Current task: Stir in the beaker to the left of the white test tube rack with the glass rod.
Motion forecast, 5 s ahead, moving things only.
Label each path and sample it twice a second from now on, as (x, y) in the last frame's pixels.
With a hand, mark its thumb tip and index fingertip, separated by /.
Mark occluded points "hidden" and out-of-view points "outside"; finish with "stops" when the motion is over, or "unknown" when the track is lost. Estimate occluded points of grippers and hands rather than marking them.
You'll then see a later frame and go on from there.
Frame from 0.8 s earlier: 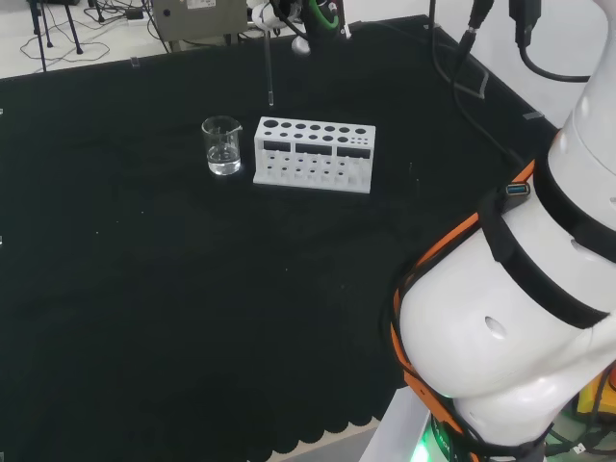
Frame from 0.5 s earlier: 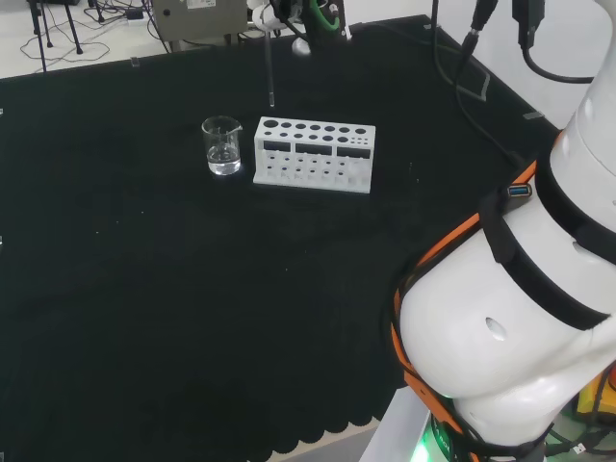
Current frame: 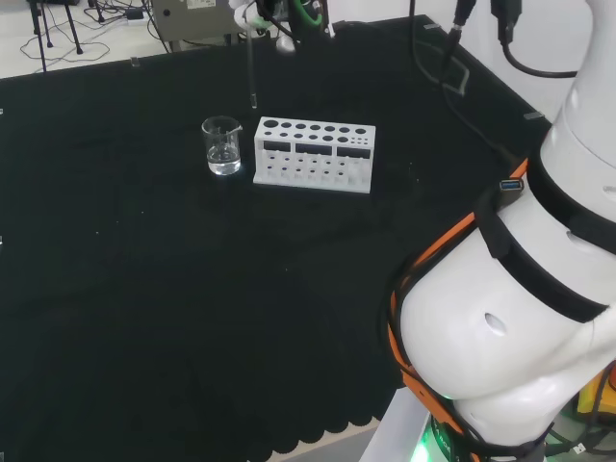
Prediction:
glass rod: (251, 60) (221, 64) (210, 70) (213, 77) (221, 87) (222, 104) (232, 108) (210, 113) (204, 110) (224, 103) (221, 105)
five-fingered robot hand: (253, 21)/(244, 21) (224, 23)/(216, 23) (214, 28)/(205, 29) (218, 34)/(209, 34) (227, 42)/(218, 43) (226, 61)/(217, 62) (238, 65)/(228, 66) (213, 69)/(203, 71) (205, 67)/(195, 69) (229, 61)/(219, 63) (225, 62)/(216, 64)

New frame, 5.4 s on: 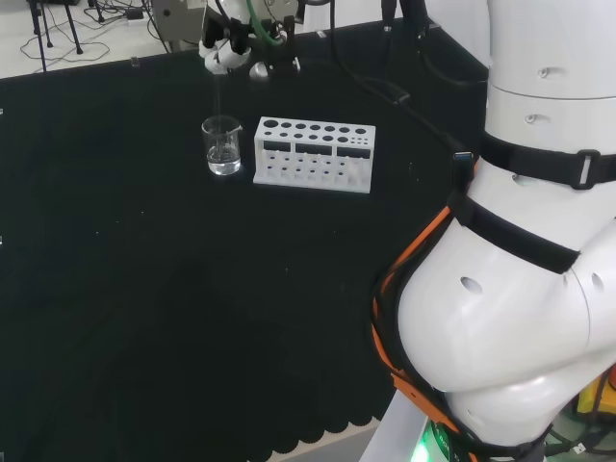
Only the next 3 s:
glass rod: (218, 106) (222, 97) (218, 103) (212, 107) (211, 101) (224, 100) (234, 105)
five-fingered robot hand: (222, 63)/(213, 64) (227, 53)/(218, 55) (222, 59)/(213, 61) (216, 64)/(206, 65) (213, 58)/(203, 60) (228, 57)/(219, 59) (241, 62)/(231, 64)

